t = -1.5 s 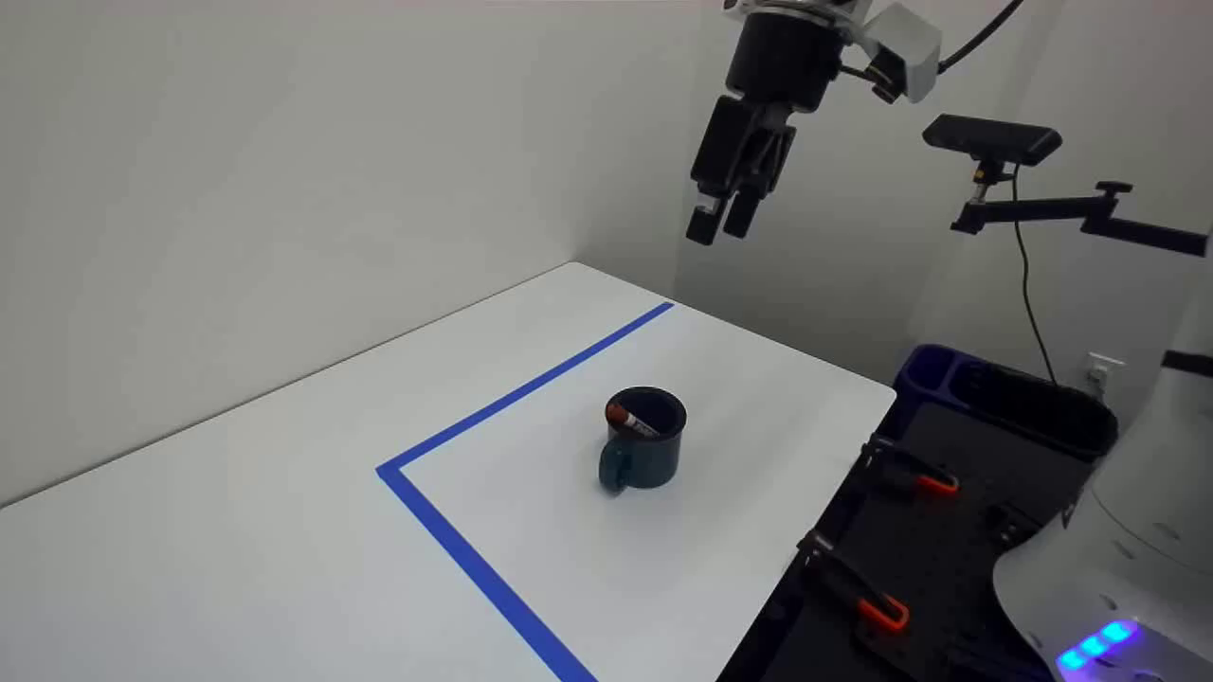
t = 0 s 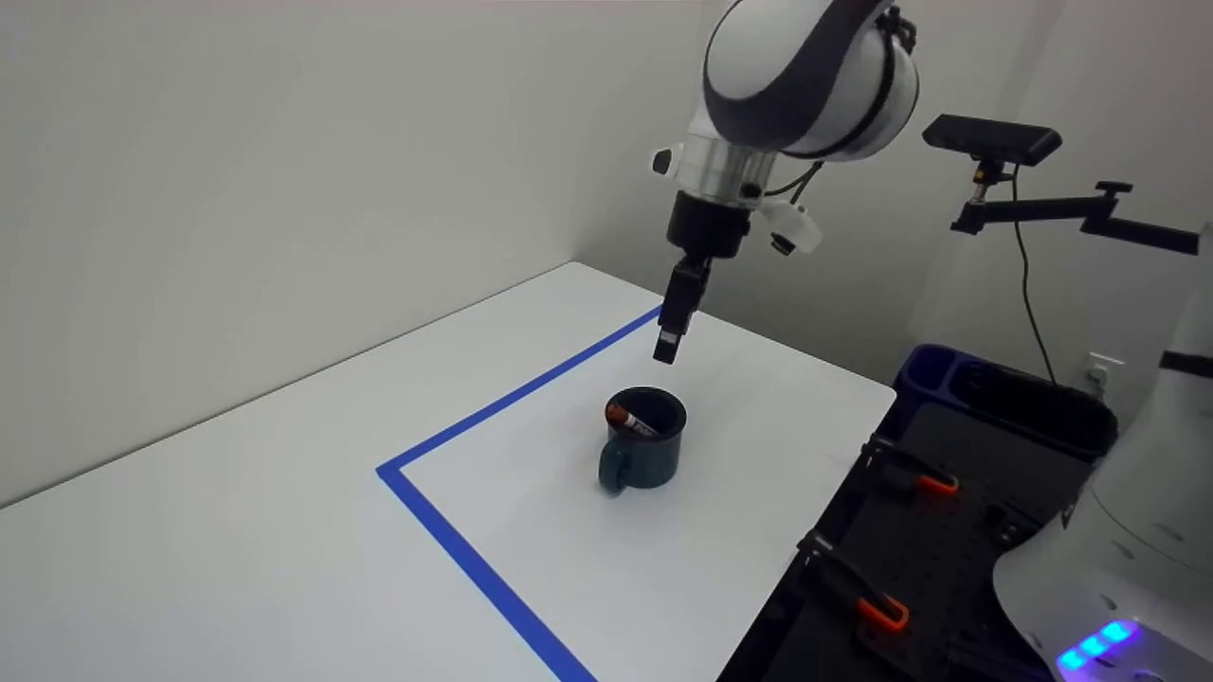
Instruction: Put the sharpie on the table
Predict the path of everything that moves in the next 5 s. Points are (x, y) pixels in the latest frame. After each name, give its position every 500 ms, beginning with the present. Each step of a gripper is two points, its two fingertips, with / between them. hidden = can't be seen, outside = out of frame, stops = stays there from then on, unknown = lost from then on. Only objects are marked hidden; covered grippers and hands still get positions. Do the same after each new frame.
gripper: (676, 330)/(665, 357) (656, 367)/(648, 396) (644, 388)/(635, 418) (641, 392)/(631, 421) (640, 389)/(632, 420) (650, 395)/(644, 427) (648, 408)/(643, 433) (644, 408)/(639, 432) (637, 415)/(631, 436) (625, 412)/(621, 425) (624, 408)/(621, 414)

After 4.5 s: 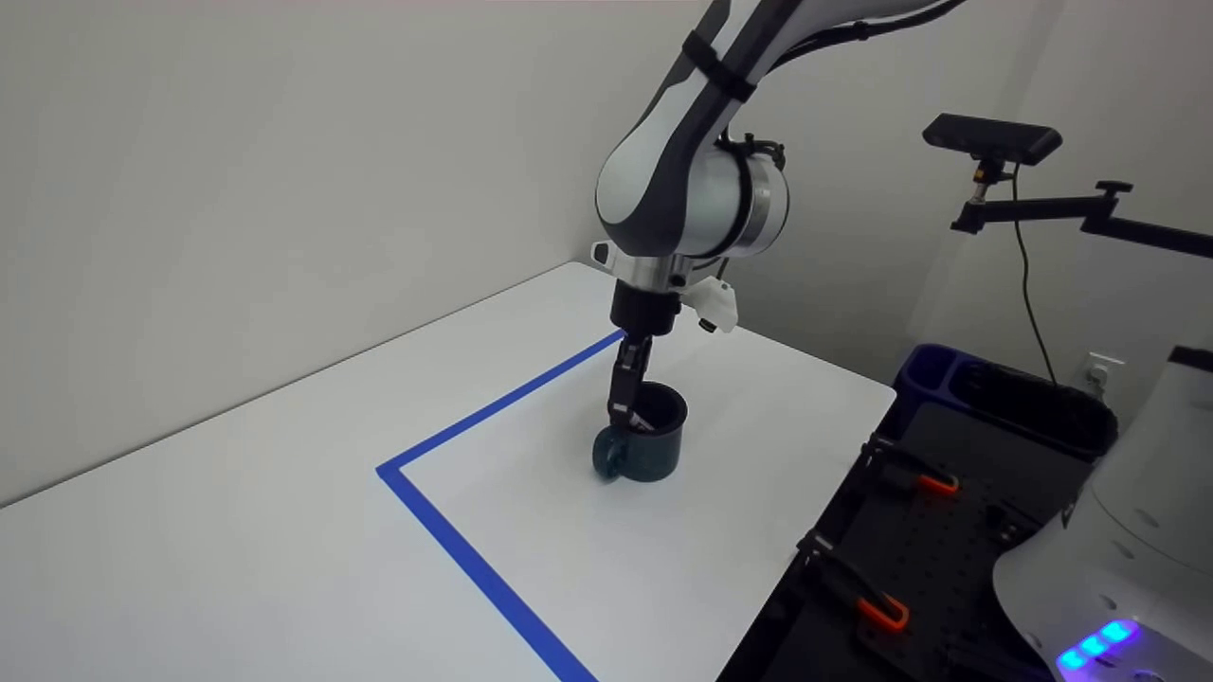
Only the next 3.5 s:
sharpie marker with red cap: (641, 424) (638, 423) (640, 401) (644, 370) (649, 338) (659, 346) (668, 369) (664, 395)
gripper: (624, 411)/(620, 423) (624, 408)/(621, 414) (624, 401)/(621, 407) (614, 358)/(610, 364) (627, 315)/(620, 321) (643, 292)/(635, 298) (656, 348)/(648, 354) (659, 382)/(649, 388)

